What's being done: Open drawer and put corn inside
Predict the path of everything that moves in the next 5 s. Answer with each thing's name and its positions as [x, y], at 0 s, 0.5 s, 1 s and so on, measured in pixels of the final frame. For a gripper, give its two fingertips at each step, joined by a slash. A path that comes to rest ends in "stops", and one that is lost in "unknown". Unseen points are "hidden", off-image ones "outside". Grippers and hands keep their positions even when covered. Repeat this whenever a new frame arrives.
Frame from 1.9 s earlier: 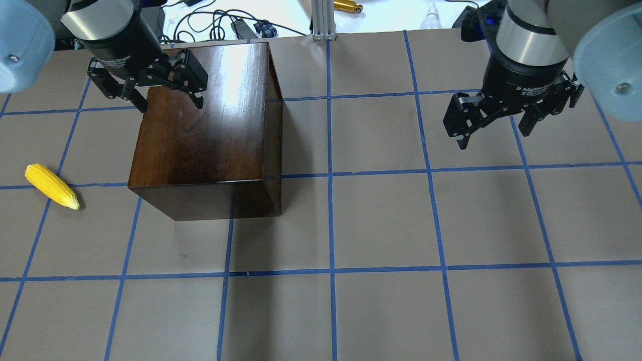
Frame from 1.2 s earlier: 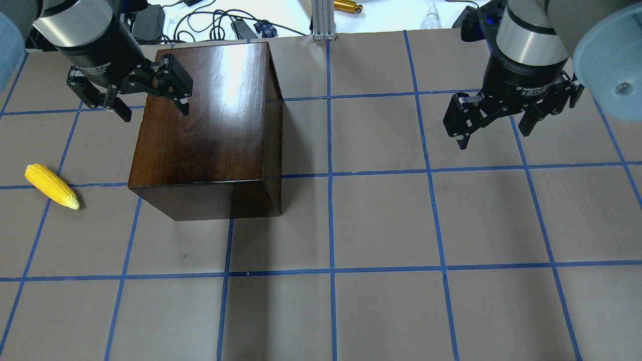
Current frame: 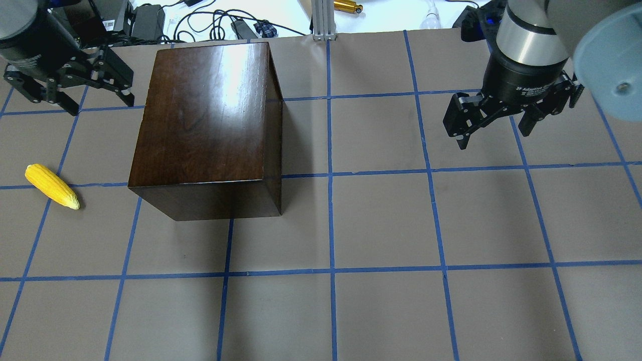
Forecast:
robot's left gripper: [77, 111]/[128, 102] [7, 124]/[58, 108] [21, 131]/[63, 114] [56, 132]/[88, 125] [82, 134]/[108, 127] [108, 136]/[131, 126] [121, 141]/[143, 131] [126, 144]/[147, 134] [129, 147]/[149, 137] stops

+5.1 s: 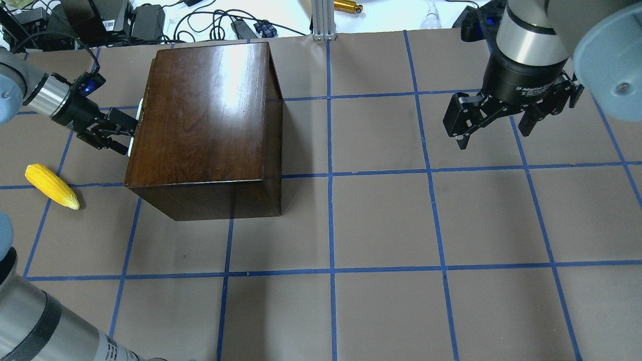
wooden drawer: [171, 129] [159, 131] [149, 132] [139, 133] [133, 134] [130, 135] stops
robot's left gripper: [128, 151]/[148, 141] [114, 154]/[135, 144] [103, 156]/[124, 145] [92, 159]/[113, 147] [86, 160]/[107, 149] [78, 163]/[99, 151] [71, 158]/[93, 146] [45, 147]/[72, 137] outside/[36, 144] outside/[16, 157] outside/[33, 165]

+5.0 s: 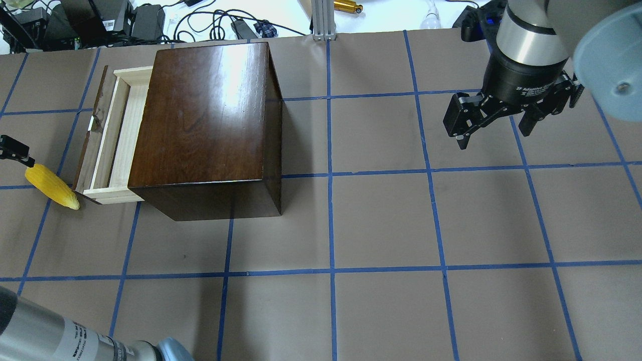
yellow corn cob: [52, 187] [52, 187] [50, 189] [48, 191] [46, 192] [36, 190] [32, 188] [31, 187] [24, 174] [12, 151] [38, 138]
robot's left gripper: outside/[32, 164] [17, 178]/[49, 173] [25, 182]/[56, 177] [31, 184]/[62, 180] [34, 185]/[63, 181] [41, 185]/[59, 182] [50, 183]/[51, 183] [49, 183]/[51, 183] [44, 174]/[45, 174] [35, 146]/[37, 146] [61, 123]/[63, 123]

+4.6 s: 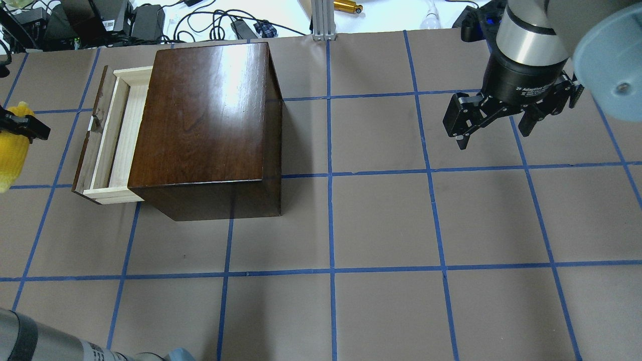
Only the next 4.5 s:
yellow corn cob: [11, 148] [41, 137] [72, 126] [89, 121] [101, 127] [124, 137] stops
robot's left gripper: [37, 143]/[39, 143] [66, 122]/[68, 122] [103, 118]/[105, 118] [110, 119]/[113, 119] [100, 119]/[121, 118] [86, 113]/[123, 112] [85, 102]/[128, 100] [127, 100]/[175, 98] [154, 110]/[203, 108] [149, 118]/[201, 116]

